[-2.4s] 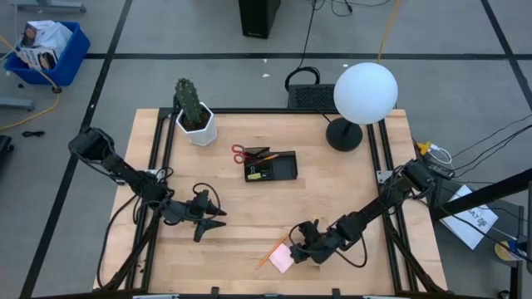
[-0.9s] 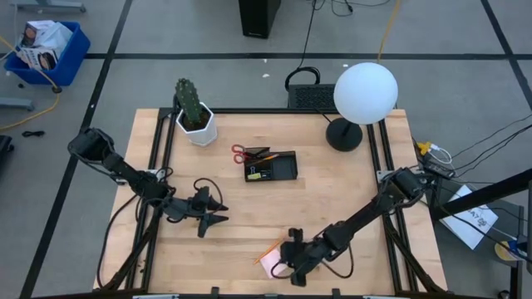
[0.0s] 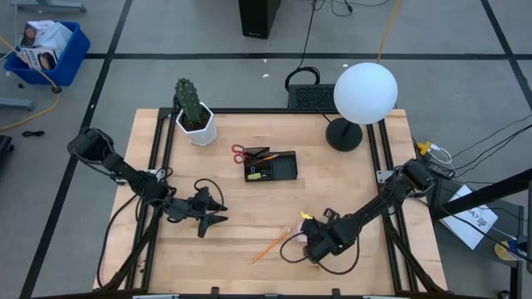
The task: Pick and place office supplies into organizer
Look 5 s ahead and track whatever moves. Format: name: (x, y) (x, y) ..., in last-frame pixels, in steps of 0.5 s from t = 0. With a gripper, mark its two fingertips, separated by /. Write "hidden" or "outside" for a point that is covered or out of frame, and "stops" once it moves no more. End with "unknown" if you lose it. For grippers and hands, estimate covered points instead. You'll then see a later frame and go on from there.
pink sticky note pad: (308, 232) (313, 234) (313, 235) (313, 235) (313, 235) (314, 237) (314, 241) (311, 240) (297, 213) (288, 172) (284, 161)
robot's right gripper: (313, 235)/(313, 235) (318, 239)/(318, 239) (303, 231)/(305, 227) (305, 227)/(306, 219) (305, 223)/(306, 216) (305, 230)/(305, 223) (305, 234)/(305, 231) (302, 231)/(302, 231) (292, 205)/(292, 205) (292, 162)/(292, 162) (291, 145)/(291, 145)

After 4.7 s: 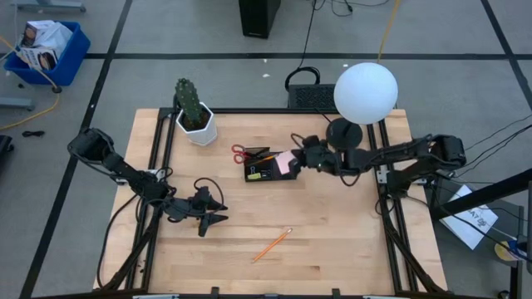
orange pencil: (273, 246) (273, 246) (273, 246) (273, 246) (273, 246) (273, 246) (272, 241) (272, 233) (272, 232) (267, 244) (263, 256)
robot's left gripper: (227, 209)/(228, 218) (227, 209)/(228, 218) (228, 209)/(228, 218) (228, 209)/(228, 218) (228, 210)/(228, 218) (230, 210)/(230, 218) (230, 210)/(230, 217) (231, 208)/(231, 215) (236, 213)/(237, 219) stops
robot's right gripper: (291, 151)/(291, 151) (285, 149)/(285, 149) (282, 152)/(283, 152) (272, 178)/(274, 174) (282, 222)/(281, 216) (288, 232)/(286, 223) (289, 237)/(287, 230) (291, 230)/(290, 229) (285, 224)/(285, 224) (287, 248)/(286, 245) (277, 273)/(276, 256)

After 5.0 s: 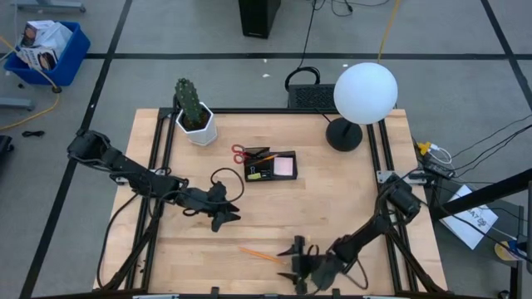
orange pencil: (263, 256) (263, 256) (265, 253) (263, 251) (263, 251) (265, 242) (267, 231) (263, 227) (259, 226) (256, 228) (258, 242)
robot's left gripper: (239, 210)/(240, 217) (240, 211)/(241, 218) (240, 212)/(241, 219) (241, 212)/(242, 219) (241, 212)/(242, 219) (241, 211)/(242, 218) (240, 213)/(241, 220) (240, 215)/(241, 221) (238, 223)/(240, 229) (238, 227)/(239, 232) (238, 228)/(238, 228)
robot's right gripper: (277, 273)/(276, 256) (276, 265)/(277, 253) (286, 248)/(287, 241) (286, 243)/(286, 239) (288, 245)/(288, 244) (282, 238)/(282, 237) (278, 229)/(278, 229) (273, 228)/(273, 228) (265, 224)/(265, 223) stops

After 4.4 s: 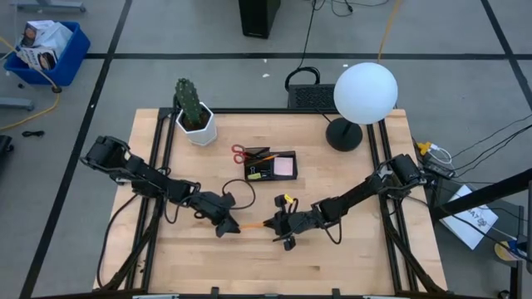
orange pencil: (255, 225) (257, 239) (260, 253) (262, 267) (262, 264) (260, 256) (257, 235) (257, 235) (257, 234) (262, 234) (267, 233)
robot's right gripper: (263, 223)/(263, 223) (262, 224)/(262, 224) (276, 259)/(274, 254) (278, 266)/(275, 254) (279, 255)/(277, 248) (279, 248)/(278, 247) (273, 231)/(273, 228) (277, 234)/(277, 228) stops

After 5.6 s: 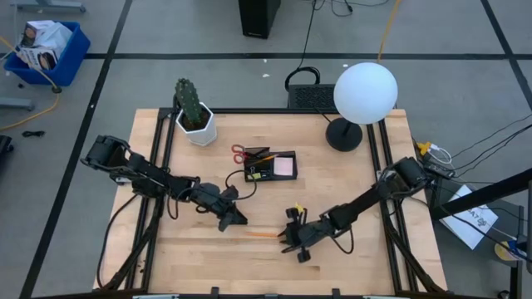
orange pencil: (269, 235) (269, 235) (268, 236) (267, 237) (267, 237) (267, 237) (268, 239) (268, 238) (268, 234) (267, 229) (259, 223)
robot's right gripper: (279, 241)/(278, 236) (288, 243)/(288, 235) (285, 243)/(286, 236) (286, 242)/(287, 236) (289, 241)/(290, 237) (290, 238)/(290, 235) (289, 235)/(289, 234) (287, 229)/(287, 228) (283, 228)/(283, 227) (277, 228)/(277, 228) (268, 223)/(268, 222)

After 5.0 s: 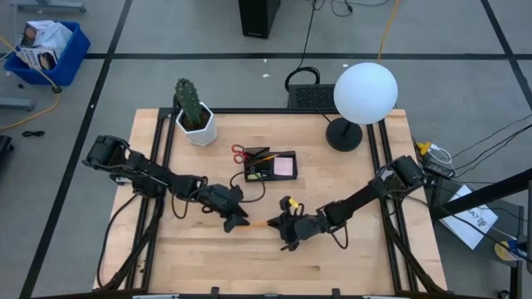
orange pencil: (259, 223) (257, 222) (255, 220) (255, 219) (256, 217) (260, 210) (262, 202) (262, 199) (262, 199) (261, 197) (259, 194)
robot's left gripper: (247, 216)/(248, 224) (245, 221)/(246, 228) (246, 225)/(246, 226) (247, 226)/(247, 227) (248, 226)/(248, 226) (257, 220)/(257, 220) (260, 209)/(260, 209) (260, 207)/(260, 207) (260, 207)/(260, 208) (260, 207)/(260, 208) (244, 196)/(243, 203)
robot's right gripper: (268, 223)/(268, 222) (263, 217)/(263, 217) (261, 217)/(261, 216) (262, 217)/(262, 216) (265, 221)/(264, 219) (274, 218)/(274, 215) (298, 207)/(297, 202) (281, 203)/(281, 188) (275, 194)/(275, 182) (275, 190)/(275, 189) (275, 186)/(275, 185)

